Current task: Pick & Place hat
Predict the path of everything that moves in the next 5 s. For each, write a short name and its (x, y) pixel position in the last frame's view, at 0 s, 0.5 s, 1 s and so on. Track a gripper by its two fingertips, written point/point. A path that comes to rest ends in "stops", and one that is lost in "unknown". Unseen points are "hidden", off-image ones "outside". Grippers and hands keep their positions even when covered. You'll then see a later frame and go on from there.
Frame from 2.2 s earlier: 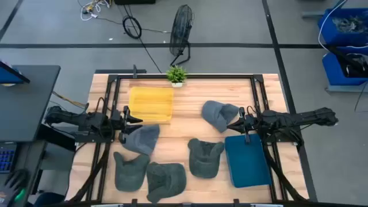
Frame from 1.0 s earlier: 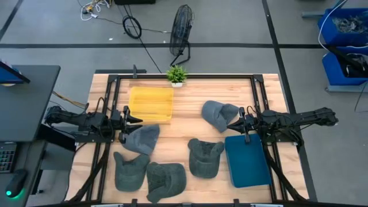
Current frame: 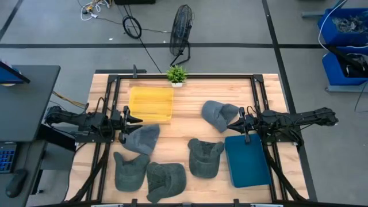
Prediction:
robot's left gripper: (143, 121)/(143, 126) (143, 121)/(143, 126) (143, 121)/(143, 126) (143, 121)/(143, 126) (143, 121)/(143, 126) (143, 121)/(143, 126) (138, 109)/(139, 114) (129, 99)/(131, 104) (140, 108)/(141, 113) (138, 127)/(140, 130) (138, 129)/(141, 132)

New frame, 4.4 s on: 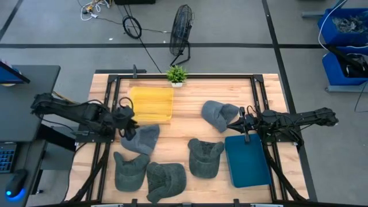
grey cap: (141, 139) (141, 139) (141, 139) (143, 129) (148, 110) (149, 102) (146, 103) stops
robot's left gripper: (137, 124)/(139, 128) (138, 129)/(141, 132) (138, 130)/(141, 132) (143, 128)/(143, 128) (141, 93)/(141, 93) (147, 90)/(147, 90) (143, 96)/(143, 97) (143, 97)/(145, 99) (148, 83)/(150, 85) stops
robot's right gripper: (226, 127)/(226, 127) (226, 127)/(226, 127) (226, 127)/(226, 127) (226, 127)/(226, 127) (226, 127)/(226, 127) (226, 127)/(226, 127) (226, 127)/(226, 127) (226, 127)/(226, 127) (227, 117)/(227, 116) (233, 106)/(234, 106) (216, 106)/(216, 104)

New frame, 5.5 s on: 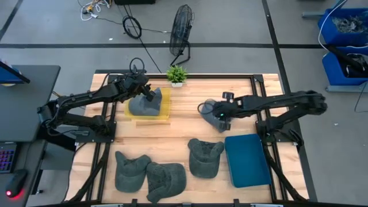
grey cap: (220, 115) (220, 115) (216, 114) (194, 104) (189, 106) (187, 104) (186, 101) (186, 97) (184, 98) (181, 96) (175, 92)
robot's left gripper: (148, 82)/(151, 85) (148, 82)/(151, 85) (148, 82)/(151, 85) (159, 90)/(161, 93) (163, 93)/(165, 96) (167, 98)/(168, 101) (165, 94)/(166, 97) (164, 93)/(166, 95) (167, 95)/(168, 97) (167, 95)/(168, 97) (158, 92)/(158, 93)
robot's right gripper: (219, 115)/(219, 109) (221, 110)/(219, 106) (218, 109)/(217, 108) (197, 97)/(197, 97) (190, 98)/(190, 97) (187, 93)/(187, 93) (188, 93)/(188, 93) (189, 90)/(189, 90) (185, 92)/(185, 91) (182, 93)/(182, 92) (183, 95)/(183, 93)

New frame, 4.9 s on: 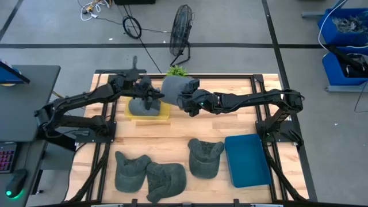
grey cap: (177, 91) (166, 93) (156, 95) (145, 97) (152, 99) (150, 99) (149, 99) (150, 100) stops
robot's left gripper: (163, 94)/(163, 94) (137, 92)/(137, 93) (122, 95)/(122, 95) (132, 101)/(133, 102) (143, 106)/(143, 106) (134, 110)/(136, 112) (130, 95)/(132, 97) (136, 108)/(136, 108) (136, 106)/(136, 106) (140, 101)/(140, 101) (141, 102)/(143, 105)
robot's right gripper: (182, 94)/(182, 93) (182, 96)/(182, 95) (181, 97)/(181, 95) (181, 97)/(181, 96) (180, 100)/(179, 98) (164, 107)/(164, 107) (156, 95)/(156, 95) (163, 106)/(163, 106) (165, 107)/(165, 107) (174, 107)/(174, 106) (189, 138)/(189, 134)

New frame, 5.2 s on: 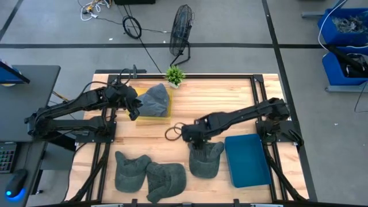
dark green cap with ears: (205, 158) (206, 158) (206, 156) (212, 155) (224, 157) (244, 159) (248, 163) (248, 166) (245, 168) (237, 168) (232, 171)
teal tray: (248, 160) (248, 160) (248, 160) (248, 160) (248, 160) (248, 160) (247, 162) (245, 164) (243, 164) (238, 164) (234, 166)
robot's left gripper: (141, 102)/(143, 105) (142, 102)/(143, 105) (144, 99)/(145, 102) (148, 94)/(149, 97) stops
robot's right gripper: (194, 148)/(195, 143) (202, 162)/(203, 156) (201, 158)/(201, 157) (203, 149)/(203, 149) (219, 159)/(219, 159) (247, 158)/(247, 158) (246, 172)/(246, 172) (245, 169)/(245, 169) (236, 167)/(236, 167) (233, 168)/(234, 166) (225, 171)/(225, 168)

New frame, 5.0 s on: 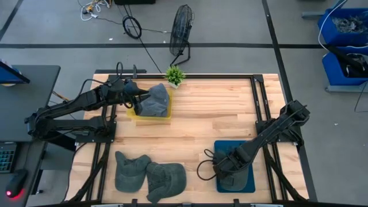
robot's right gripper: (224, 171)/(225, 168) (228, 174)/(228, 172) (228, 174)/(229, 171) (239, 168)/(241, 165) (236, 166)/(236, 166) (235, 165)/(235, 165) (200, 150)/(200, 149) (191, 147)/(191, 146) (185, 143)/(185, 142) (174, 135)/(174, 134) (163, 136)/(163, 135)

